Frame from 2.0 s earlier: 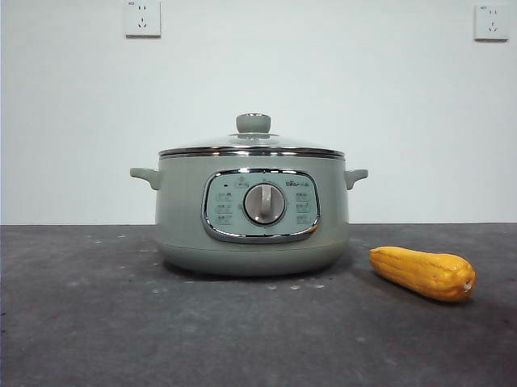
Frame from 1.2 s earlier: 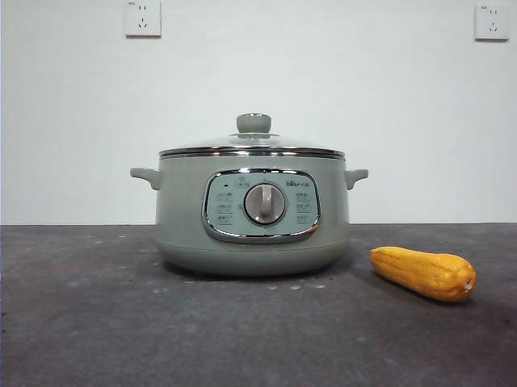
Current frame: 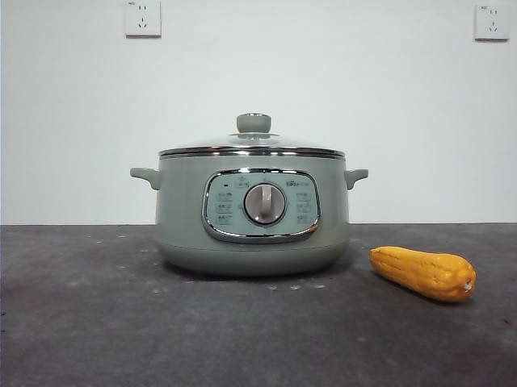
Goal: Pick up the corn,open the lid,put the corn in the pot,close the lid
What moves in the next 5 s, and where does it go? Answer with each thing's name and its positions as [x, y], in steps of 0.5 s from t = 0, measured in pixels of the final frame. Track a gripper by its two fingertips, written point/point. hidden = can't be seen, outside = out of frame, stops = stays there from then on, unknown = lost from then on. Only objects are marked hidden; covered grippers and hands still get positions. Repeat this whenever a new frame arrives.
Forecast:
yellow corn cob: [423, 273] [423, 273] [423, 273] [423, 273] [423, 273] [423, 273] [423, 273] [423, 273] [423, 273] [440, 208] [474, 22]
right gripper: outside outside outside outside outside outside [425, 75]/[501, 116] [387, 238]/[462, 248] [406, 269]/[443, 264] [426, 204]/[457, 197] [464, 12]/[494, 8]

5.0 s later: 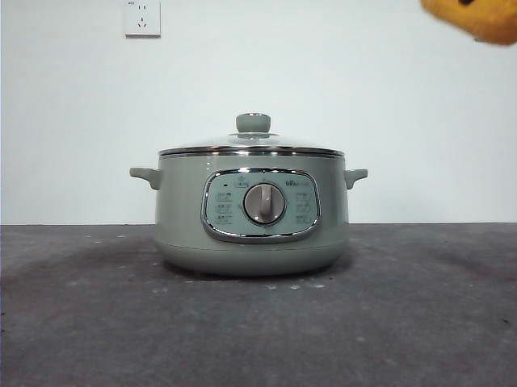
yellow corn cob: [476, 15] [501, 2] [501, 2] [501, 2] [501, 2] [500, 2] [462, 2] [315, 34] [246, 136] hidden hidden
glass pot lid with knob: [252, 140] [252, 140] [252, 140] [252, 140] [252, 140] [250, 136] [206, 34] hidden hidden hidden hidden
left gripper: outside [199, 69]/[250, 40] [232, 128]/[283, 117] [234, 132]/[277, 125] [241, 130]/[271, 126] [239, 127]/[270, 123] outside outside outside outside outside
right gripper: [465, 4]/[496, 0] outside outside outside outside outside outside [303, 26]/[334, 34] [235, 139]/[260, 142] [247, 189]/[273, 192] [230, 189]/[284, 198]

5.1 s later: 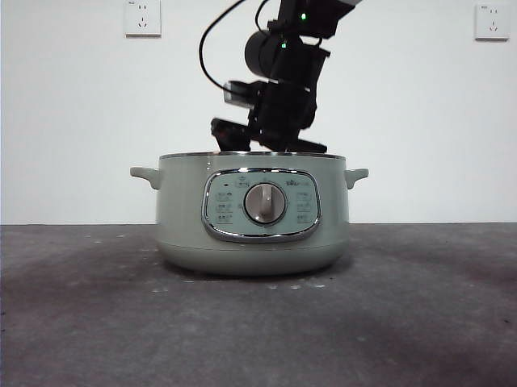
glass pot lid with knob: hidden [69, 0] [117, 17] [209, 66] [246, 128] [248, 135] [253, 140] stops
left gripper: outside outside outside [195, 43]/[230, 37] [234, 110]/[267, 106] [237, 124]/[267, 120] [241, 130]/[274, 126] [242, 130]/[274, 127] outside outside outside
right gripper: [228, 189]/[286, 199] [236, 35]/[294, 45] outside outside outside outside outside outside outside outside outside

